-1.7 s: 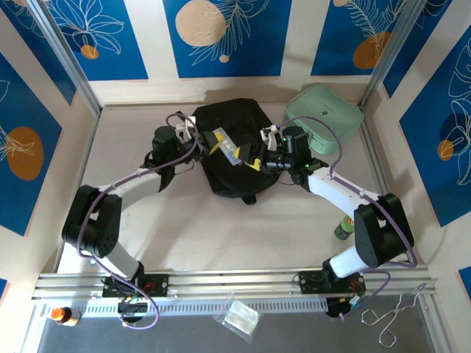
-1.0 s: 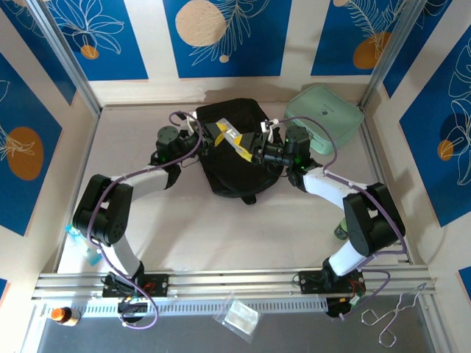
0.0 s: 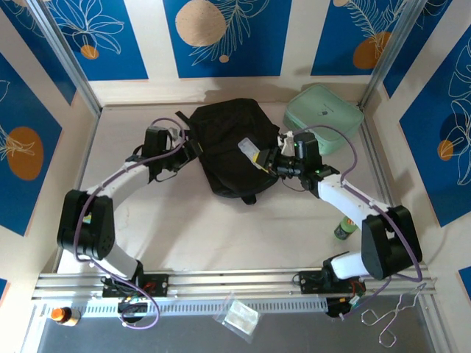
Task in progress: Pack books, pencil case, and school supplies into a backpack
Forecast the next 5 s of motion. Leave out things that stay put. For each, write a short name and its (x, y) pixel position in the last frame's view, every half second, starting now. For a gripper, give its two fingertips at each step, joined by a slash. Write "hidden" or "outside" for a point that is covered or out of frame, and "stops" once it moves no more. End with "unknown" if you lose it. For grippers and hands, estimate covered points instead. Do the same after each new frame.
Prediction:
black backpack: (236, 149) (236, 149) (236, 149) (236, 149) (234, 152) (229, 158) (227, 160) stops
small clear plastic case: (253, 154) (257, 161) (261, 168) (262, 172) (256, 166) (244, 153) (239, 149) (237, 150) (240, 158) (245, 168) (242, 165)
left gripper: (202, 153)/(193, 137) (203, 151)/(195, 137) (204, 149)/(197, 137) (204, 149)/(200, 142) (202, 154)/(200, 148) (200, 163)/(197, 155) (211, 164)/(209, 156) (222, 165)/(221, 158) stops
right gripper: (252, 160)/(253, 156) (256, 167)/(257, 163) (259, 174)/(261, 170) (260, 177)/(261, 173) (253, 171)/(255, 166) (242, 159)/(244, 154) (236, 154)/(238, 150) (233, 154)/(235, 150) (235, 161)/(238, 157) (241, 170)/(243, 166) (239, 168)/(241, 164)

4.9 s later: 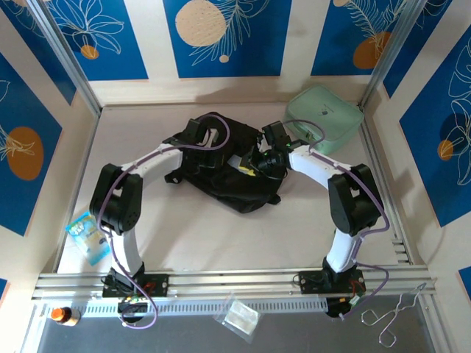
small clear plastic case: (242, 165) (244, 161) (245, 159) (247, 163) (240, 163) (235, 163) (232, 161) (230, 159) hidden hidden hidden
left gripper: (223, 164)/(222, 157) (221, 165)/(221, 159) (219, 165)/(219, 159) (220, 164)/(219, 159) (220, 163)/(219, 157) (220, 162)/(219, 157) (220, 162)/(219, 157) (220, 162)/(219, 157) (217, 160)/(216, 153) (205, 160)/(203, 152) (193, 165)/(191, 158)
right gripper: (238, 168)/(241, 165) (239, 165)/(241, 161) (240, 163)/(243, 160) (243, 168)/(245, 164) (232, 166)/(234, 162) (236, 169)/(233, 163) (243, 170)/(238, 164) (233, 164)/(231, 159) (239, 166)/(236, 159) (235, 165)/(236, 158) (221, 160)/(220, 154)

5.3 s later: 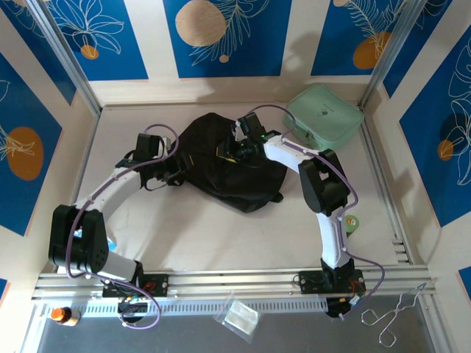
left gripper: (193, 166)/(191, 159) (197, 169)/(194, 163) (203, 169)/(200, 164) (204, 170)/(202, 165) stops
right gripper: (217, 156)/(218, 151) (218, 157)/(219, 151) (213, 163)/(211, 156) (210, 157)/(209, 151) (211, 153)/(211, 147) (210, 159)/(210, 152) (209, 163)/(209, 158) (208, 168)/(208, 164) (211, 166)/(211, 162) (215, 162)/(215, 158) (219, 158)/(219, 154)

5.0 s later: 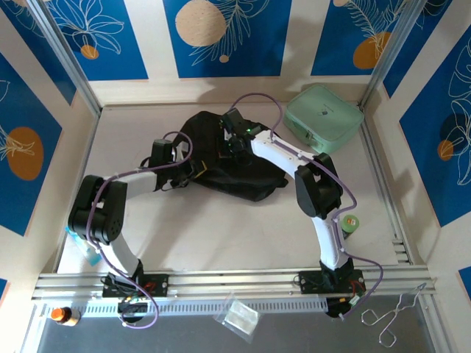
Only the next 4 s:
left gripper: (206, 169)/(204, 165) (210, 172)/(207, 168) (213, 176)/(211, 171) (217, 179)/(214, 174) (212, 188)/(210, 183) (208, 171)/(206, 165) (204, 155)/(202, 148) (163, 170)/(136, 173) (151, 176)/(113, 182)
right gripper: (219, 158)/(219, 154) (219, 159)/(219, 154) (218, 160)/(218, 155) (218, 161)/(218, 155) (232, 144)/(233, 138) (244, 140)/(245, 133) (255, 137)/(258, 127) (295, 157)/(325, 163) (305, 169)/(345, 177)

